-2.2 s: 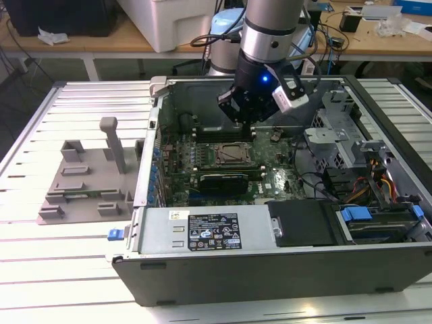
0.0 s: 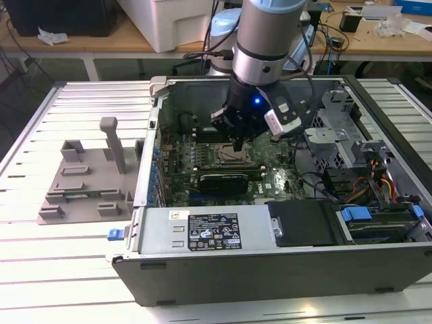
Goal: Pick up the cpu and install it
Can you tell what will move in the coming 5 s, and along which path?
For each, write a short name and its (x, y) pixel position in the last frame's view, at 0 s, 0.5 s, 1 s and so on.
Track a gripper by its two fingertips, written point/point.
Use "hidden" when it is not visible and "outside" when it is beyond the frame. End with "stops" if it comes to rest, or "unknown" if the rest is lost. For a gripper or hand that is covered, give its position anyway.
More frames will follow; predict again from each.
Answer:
metal CPU socket lever: (231, 157) (231, 157) (231, 157) (231, 157) (231, 157) (231, 157) (231, 157) (231, 157) (233, 155) (236, 154) (239, 153)
gripper: (236, 148)/(236, 148) (232, 153)/(232, 153) (224, 157)/(224, 157) (218, 162)/(217, 162) (216, 165)/(215, 165) (214, 165)/(213, 165) (213, 163)/(213, 163) (213, 162)/(213, 162) (218, 157)/(218, 157) (231, 156)/(231, 156) (237, 156)/(236, 156)

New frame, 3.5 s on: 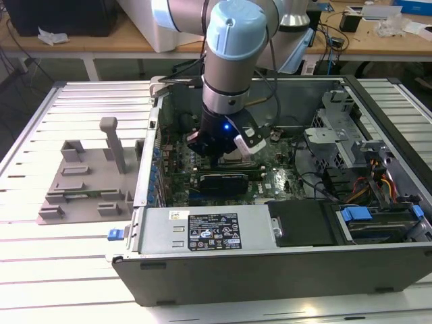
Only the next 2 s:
metal CPU socket lever: (231, 157) (233, 155) (236, 154) (239, 153) (241, 153)
gripper: (213, 162)/(213, 162) (218, 157)/(218, 157) (231, 156)/(231, 156) (237, 156)/(236, 156) (237, 150)/(237, 150)

